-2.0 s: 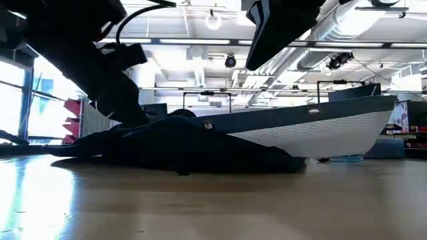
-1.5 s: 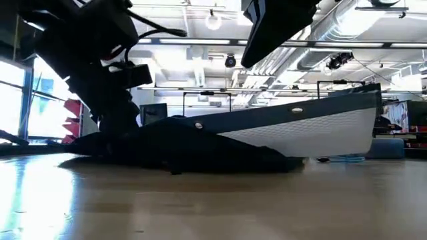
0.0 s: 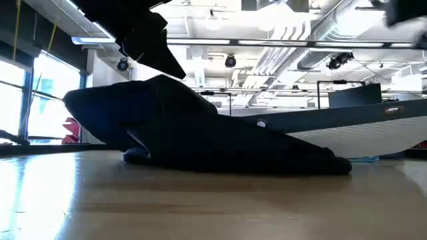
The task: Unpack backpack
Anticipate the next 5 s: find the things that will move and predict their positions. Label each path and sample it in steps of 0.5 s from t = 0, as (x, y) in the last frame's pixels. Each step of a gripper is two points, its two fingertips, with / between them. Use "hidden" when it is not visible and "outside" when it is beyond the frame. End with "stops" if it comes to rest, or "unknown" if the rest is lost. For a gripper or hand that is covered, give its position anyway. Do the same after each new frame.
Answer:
dark navy backpack: (190, 132) (147, 133) (118, 133) (110, 133) (110, 133) (110, 136) (121, 135) (138, 133) (130, 128) (128, 130) (130, 137)
white mesh zipper pouch with blue-gray trim: (337, 130) (256, 129) (191, 130) (170, 131) (170, 131) (171, 131) (182, 130) (212, 129) (187, 128) (177, 128) (177, 128)
left gripper: (183, 78)/(157, 83) (192, 79)/(159, 79) (187, 67)/(152, 60) (159, 79)/(135, 72) (123, 114)/(115, 112) (109, 130)/(106, 128) (125, 125)/(120, 124) (149, 110)/(139, 105) (168, 89)/(135, 64) (165, 59)/(147, 47) (118, 71)/(107, 71)
right gripper: outside (286, 116)/(288, 112) (274, 117)/(273, 113) (267, 119)/(265, 115) (270, 122)/(268, 117) (273, 122)/(270, 117) (277, 122)/(276, 108) (272, 138)/(280, 94) (237, 142)/(247, 116) (227, 146)/(235, 128) (230, 149)/(238, 130)

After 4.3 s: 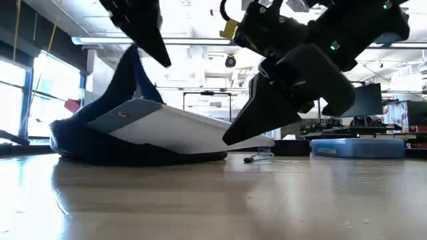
dark navy backpack: (127, 125) (130, 137) (130, 137) (141, 139) (139, 140) (134, 141) (128, 141) (126, 139) (124, 137) (121, 135) (91, 132)
white mesh zipper pouch with blue-gray trim: (177, 128) (177, 128) (177, 128) (193, 130) (196, 129) (195, 127) (193, 125) (199, 121) (205, 117) (210, 113) (188, 95)
left gripper: (169, 67)/(141, 47) (159, 49)/(155, 47) (57, 103)/(35, 107) (108, 133)/(101, 123) (116, 140)/(113, 129) (113, 142)/(112, 132) (110, 143)/(110, 135) (119, 141)/(118, 133) (128, 139)/(126, 132) (137, 137)/(133, 130) (126, 113)/(122, 108)
right gripper: (225, 144)/(234, 127) (229, 148)/(237, 130) (232, 149)/(239, 131) (232, 149)/(239, 131) (228, 146)/(236, 128) (224, 142)/(233, 124) (220, 138)/(230, 120) (217, 135)/(224, 121) (214, 131)/(218, 122) (211, 128)/(212, 123) (177, 106)/(178, 101)

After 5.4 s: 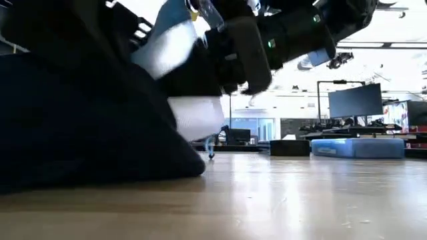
dark navy backpack: (67, 130) (43, 103) (26, 138) (23, 145) (43, 155) (67, 157) (67, 156) (63, 147) (54, 120) (75, 106) (113, 117)
white mesh zipper pouch with blue-gray trim: (170, 80) (157, 77) (110, 76) (103, 71) (109, 77) (115, 86) (113, 90) (99, 95) (72, 117) (80, 119) (121, 115)
left gripper: (117, 93)/(113, 90) (47, 57)/(43, 53) outside outside outside outside outside outside outside outside outside
right gripper: (150, 88)/(151, 84) (152, 112)/(153, 108) (146, 105)/(146, 101) (137, 88)/(137, 84) (115, 79)/(115, 74) (85, 72)/(85, 66) outside (202, 115)/(174, 92) (143, 123)/(137, 113) outside outside

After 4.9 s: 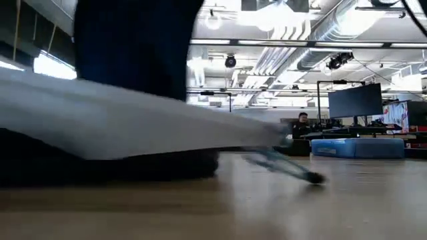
dark navy backpack: (113, 103) (113, 173) (190, 141) (190, 147) (190, 148) (190, 148) (190, 148) (201, 153) (225, 167) (225, 165) (225, 156)
white mesh zipper pouch with blue-gray trim: (107, 120) (180, 93) (170, 119) (165, 120) (163, 120) (163, 120) (163, 120) (186, 112) (234, 94) (224, 82) (225, 87)
left gripper: outside outside outside outside (138, 60)/(135, 63) (177, 88)/(173, 91) (177, 123)/(170, 125) (180, 125)/(173, 127) outside outside (147, 89)/(141, 90)
right gripper: outside outside (243, 91)/(248, 91) (256, 101)/(262, 101) (261, 65)/(264, 67) (267, 59)/(270, 61) (276, 68)/(279, 71) (267, 66)/(270, 70) outside outside (248, 99)/(252, 98)

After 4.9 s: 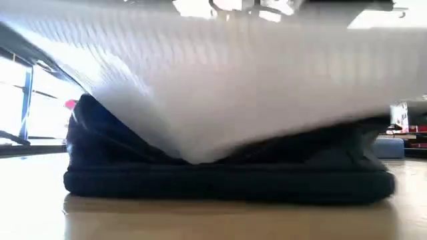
dark navy backpack: (223, 159) (234, 143) (234, 127) (225, 135) (209, 152) (200, 150) (234, 123) (230, 177) (230, 177) (230, 177) (233, 180)
white mesh zipper pouch with blue-gray trim: (217, 80) (257, 117) (280, 93) (268, 91) (234, 96) (235, 89) (297, 60) (220, 110) (220, 110) (221, 112) (231, 105)
left gripper: (143, 87)/(137, 88) (163, 97)/(158, 99) (187, 85)/(181, 88) (162, 89)/(157, 91) (123, 100)/(118, 102) (94, 82)/(88, 84) (97, 13)/(90, 15) (135, 41)/(131, 42) (257, 63)/(248, 67) (262, 105)/(253, 108) (258, 113)/(251, 117)
right gripper: (247, 93)/(254, 93) (250, 120)/(244, 115) (244, 100)/(239, 97) (240, 97)/(234, 93) (273, 103)/(262, 95) (327, 117)/(310, 103) outside (357, 90)/(340, 73) (336, 10)/(339, 13) (333, 34)/(337, 38) (328, 83)/(324, 78)

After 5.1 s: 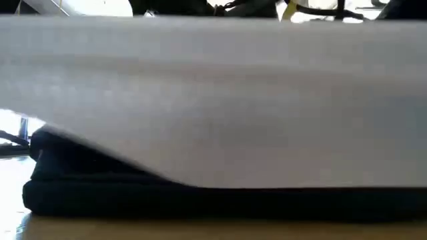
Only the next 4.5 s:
dark navy backpack: (234, 181) (189, 171) (226, 155) (261, 157) (264, 167) (264, 176) (209, 153) (177, 140) stops
white mesh zipper pouch with blue-gray trim: (234, 103) (213, 120) (244, 134) (278, 123) (266, 99) (253, 79) (228, 123) (204, 135) stops
left gripper: (257, 113)/(250, 117) (270, 117)/(263, 120) (299, 121)/(294, 123) (305, 114)/(299, 117) (299, 107)/(294, 110) (293, 99)/(288, 102) (281, 75)/(277, 78) (242, 63)/(237, 67) (124, 110)/(114, 116) (107, 133)/(92, 142)
right gripper: (327, 93)/(320, 87) (306, 125)/(299, 118) (298, 135)/(292, 129) (305, 133)/(300, 127) (310, 131)/(304, 125) (313, 129)/(308, 121) (295, 112)/(303, 75) (280, 96)/(276, 91) (285, 82)/(281, 76) (287, 85)/(283, 79)

